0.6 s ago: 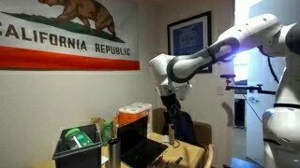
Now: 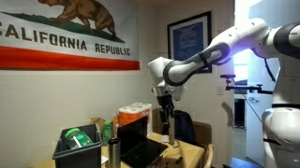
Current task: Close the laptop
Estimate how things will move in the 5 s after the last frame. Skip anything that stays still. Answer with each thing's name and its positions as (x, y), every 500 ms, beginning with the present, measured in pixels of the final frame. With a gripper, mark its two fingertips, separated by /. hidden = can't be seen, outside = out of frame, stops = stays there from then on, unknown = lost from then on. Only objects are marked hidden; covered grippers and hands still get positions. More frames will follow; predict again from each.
gray laptop: (140, 144) (140, 144) (140, 144) (140, 144) (140, 144) (140, 144) (140, 144) (141, 145) (141, 146) (142, 147) (143, 149)
gripper: (172, 118)/(168, 127) (155, 115)/(153, 122) (141, 114)/(138, 121) (132, 114)/(128, 120) (128, 121)/(123, 127) (128, 125)/(123, 132) (129, 125)/(124, 132) (128, 127)/(123, 133) (130, 129)/(124, 135) (133, 134)/(127, 139) (138, 143)/(132, 147)

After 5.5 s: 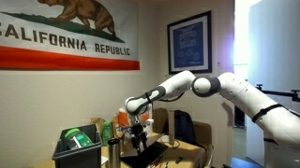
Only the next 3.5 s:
gripper: (145, 149)/(140, 154) (153, 155)/(148, 161) (155, 147)/(151, 153) (147, 124)/(144, 131) (144, 138)/(140, 146) (144, 144)/(140, 152) (146, 150)/(143, 159) (151, 159)/outside

